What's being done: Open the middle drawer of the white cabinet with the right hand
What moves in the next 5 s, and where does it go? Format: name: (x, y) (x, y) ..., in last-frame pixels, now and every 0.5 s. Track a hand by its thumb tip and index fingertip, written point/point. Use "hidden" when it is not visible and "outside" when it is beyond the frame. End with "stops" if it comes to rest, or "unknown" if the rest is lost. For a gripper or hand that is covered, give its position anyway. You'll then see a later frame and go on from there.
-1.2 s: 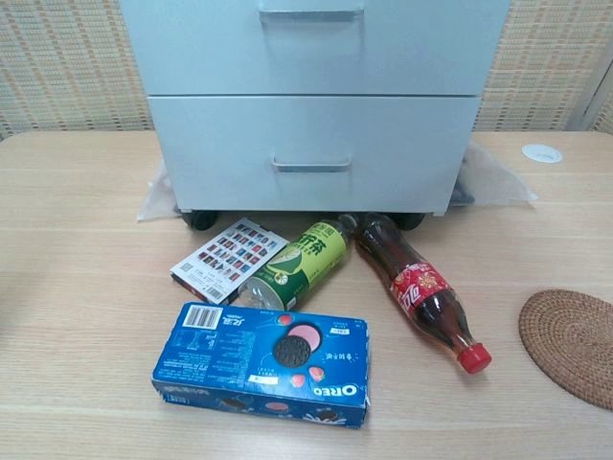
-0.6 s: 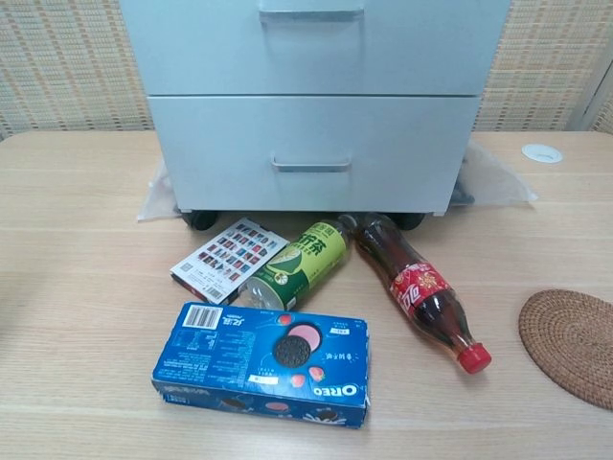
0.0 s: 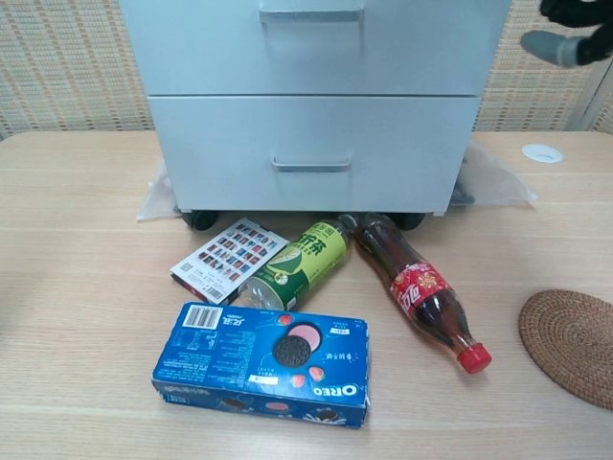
white cabinet drawer with handle: (314, 44) (314, 44) (314, 44) (314, 46) (314, 51) (313, 58) (312, 65) (311, 71) (310, 80) stops
black five-fingered robot hand: (523, 40)/(469, 0) (418, 46)/(360, 0) (407, 55)/(353, 8) (406, 61)/(352, 11) (409, 71)/(351, 20) (412, 82)/(349, 29) (413, 93)/(344, 39) (413, 103)/(340, 49) (405, 113)/(328, 61) (498, 21)/(408, 12) outside

